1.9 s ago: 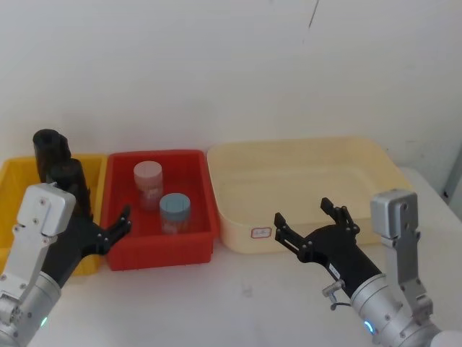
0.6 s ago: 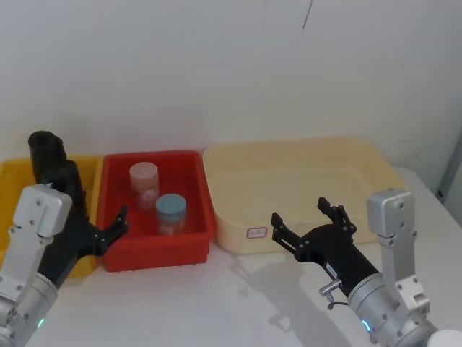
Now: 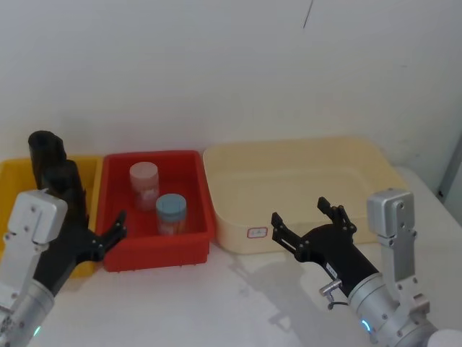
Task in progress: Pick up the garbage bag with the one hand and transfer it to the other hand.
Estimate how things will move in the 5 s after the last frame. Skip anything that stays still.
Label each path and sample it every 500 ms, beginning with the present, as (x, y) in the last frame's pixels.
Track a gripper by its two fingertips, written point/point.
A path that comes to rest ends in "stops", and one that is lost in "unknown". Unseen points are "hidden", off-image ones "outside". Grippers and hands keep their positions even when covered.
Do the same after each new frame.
black garbage bag roll: (69, 202) (69, 202) (69, 202) (69, 202) (69, 202) (69, 202) (70, 202) (71, 201) (71, 196) (66, 161) (74, 128)
left gripper: (68, 195)/(123, 215) (45, 223)/(100, 241) (32, 217)/(86, 237) (19, 210)/(72, 233) (28, 200)/(81, 220) (52, 192)/(91, 207) (51, 182)/(100, 200) (57, 182)/(98, 194) (60, 178)/(96, 188) (55, 144)/(90, 150) (63, 111)/(97, 116)
right gripper: (276, 217)/(323, 202) (276, 217)/(323, 202) (276, 217)/(323, 202) (276, 217)/(323, 202) (276, 217)/(323, 202) (279, 218)/(326, 202) (279, 218)/(326, 202) (278, 217)/(325, 202) (274, 216)/(320, 200) (259, 202)/(305, 181) (241, 193)/(284, 167)

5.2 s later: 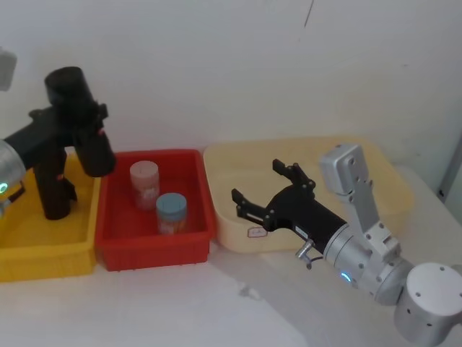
black garbage bag roll: (81, 121) (121, 129) (160, 137) (195, 145) (208, 149) (216, 153) (225, 156) (232, 156) stops
left gripper: (71, 103)/(104, 109) (113, 111)/(143, 118) (156, 118)/(183, 127) (193, 124)/(217, 135) (205, 127)/(230, 139) (213, 132)/(237, 142) (222, 134)/(246, 145) (229, 134)/(254, 144) (231, 133)/(256, 143) stops
right gripper: (235, 194)/(276, 165) (227, 198)/(267, 169) (218, 203)/(258, 173) (211, 207)/(252, 177) (212, 210)/(253, 183) (208, 207)/(248, 182) (208, 202)/(249, 179) (209, 205)/(247, 185) (212, 207)/(243, 191) (211, 208)/(241, 193) (208, 206)/(238, 191)

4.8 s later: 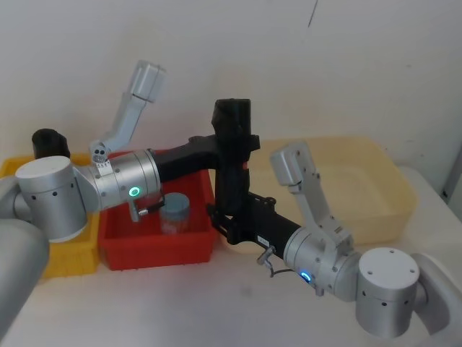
black garbage bag roll: (232, 157) (231, 155) (227, 154) (227, 154) (227, 155) (228, 155) (230, 151) (234, 149) (241, 151) (252, 150) (269, 141)
left gripper: (232, 132)/(257, 142) (232, 131)/(257, 141) (228, 131)/(253, 141) (228, 131)/(253, 142) (228, 131)/(253, 142) (227, 130)/(255, 142) (224, 128)/(257, 143) (218, 125)/(252, 137) (208, 121)/(242, 127) (191, 115)/(225, 119) (162, 109)/(197, 113)
right gripper: (209, 208)/(240, 193) (205, 202)/(235, 187) (201, 195)/(232, 181) (199, 194)/(233, 179) (197, 193)/(234, 177) (198, 192)/(232, 178) (201, 189)/(232, 177) (205, 187)/(236, 175) (213, 187)/(243, 176) (225, 183)/(255, 173) (242, 171)/(272, 163)

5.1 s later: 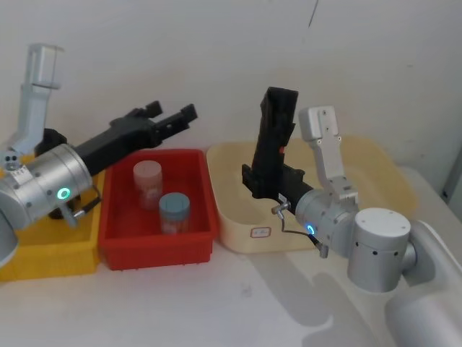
black garbage bag roll: (272, 140) (265, 150) (226, 197) stops
small jar with blue lid: (173, 215) (173, 215) (173, 215) (173, 215) (173, 215) (173, 215) (173, 215) (172, 214) (171, 212) (170, 210) (183, 161)
left gripper: (157, 108)/(192, 111) (114, 98)/(155, 101) (74, 93)/(121, 93) (59, 91)/(107, 90) (43, 90)/(93, 88) (33, 89)/(84, 86) stops
right gripper: (245, 168)/(275, 161) (247, 164)/(280, 157) (240, 166)/(281, 159) (215, 178)/(255, 164) (190, 190)/(229, 170) (162, 202)/(201, 180) (147, 211)/(185, 188) (144, 215)/(180, 190) (148, 212)/(179, 191) (152, 209)/(178, 192) (166, 150)/(193, 137)

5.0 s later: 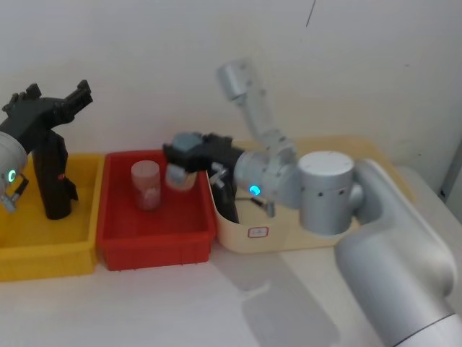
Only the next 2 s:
small jar with blue lid: (183, 161) (232, 137) hidden hidden hidden
left gripper: (35, 89)/(85, 86) (35, 89)/(85, 86) (37, 88)/(88, 85) (50, 90)/(99, 89) (74, 98)/(120, 99)
right gripper: (166, 150)/(193, 137) (217, 125)/(248, 116) (234, 144)/(273, 132) (234, 150)/(276, 137) (224, 161)/(267, 146)

